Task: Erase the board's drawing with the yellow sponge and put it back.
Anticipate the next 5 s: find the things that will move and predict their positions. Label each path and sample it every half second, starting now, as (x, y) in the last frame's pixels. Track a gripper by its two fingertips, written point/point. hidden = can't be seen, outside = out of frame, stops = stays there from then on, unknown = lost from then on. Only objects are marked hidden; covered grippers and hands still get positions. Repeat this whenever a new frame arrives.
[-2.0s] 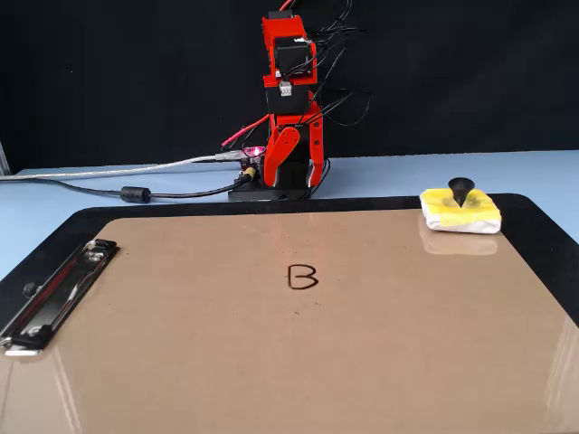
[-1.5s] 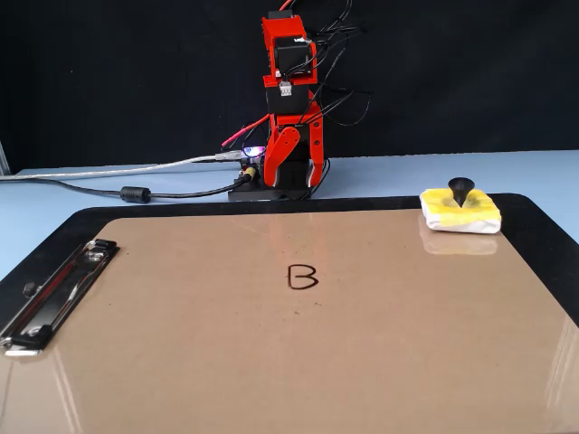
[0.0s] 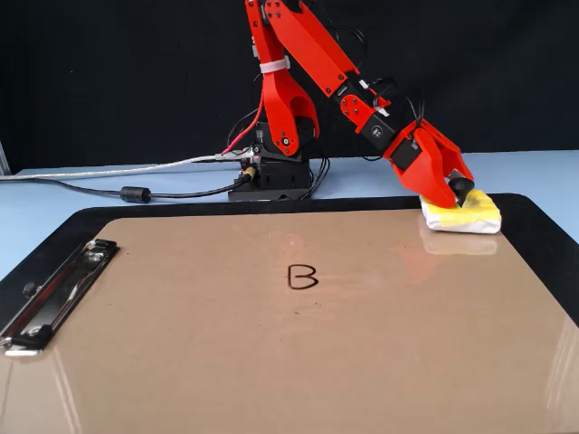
yellow sponge with black knob: (460, 210) (461, 210) (444, 201) (373, 191) (302, 214) (302, 246) (306, 269) (306, 277) (296, 264) (285, 250) (296, 254)
red robot gripper: (451, 205)/(470, 185) (462, 208)/(476, 192) (441, 197)/(458, 182) (363, 184)/(390, 177) (286, 208)/(316, 206) (285, 239)/(317, 238) (287, 261)/(323, 259) (287, 269)/(323, 268) (277, 255)/(311, 256) (267, 241)/(299, 243) (278, 246)/(310, 247)

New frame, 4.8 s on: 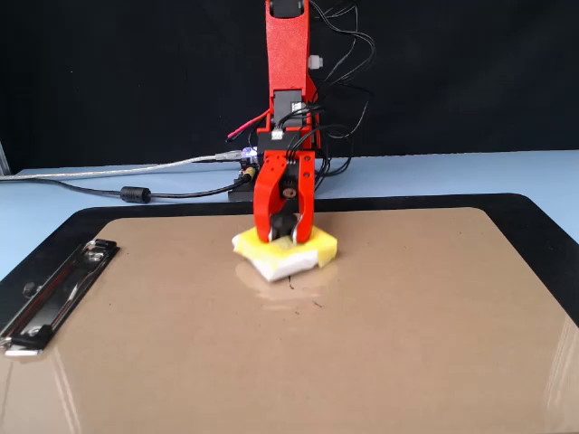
yellow sponge with black knob: (285, 250) (312, 260) (298, 239) (293, 244) (288, 249) (285, 246) (286, 252) (300, 303) (316, 310) (378, 275) (472, 212)
red robot gripper: (267, 241)/(299, 242) (296, 255)/(328, 253) (280, 231)/(312, 231) (275, 237)/(307, 236) (269, 242)/(302, 242) (266, 239)/(298, 240) (267, 244)/(299, 246) (279, 294)/(317, 294) (295, 300)/(334, 299) (364, 267)/(397, 260) (469, 209)/(490, 193)

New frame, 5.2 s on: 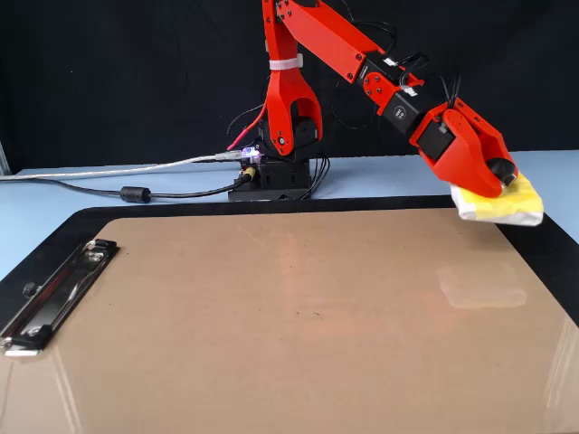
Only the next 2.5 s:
yellow sponge with black knob: (498, 196) (463, 215) stops
red robot gripper: (497, 195)/(514, 177) (463, 214)/(480, 195) (439, 202)/(464, 184) (340, 157)/(380, 148) (282, 171)/(323, 169) (270, 184)/(310, 183)

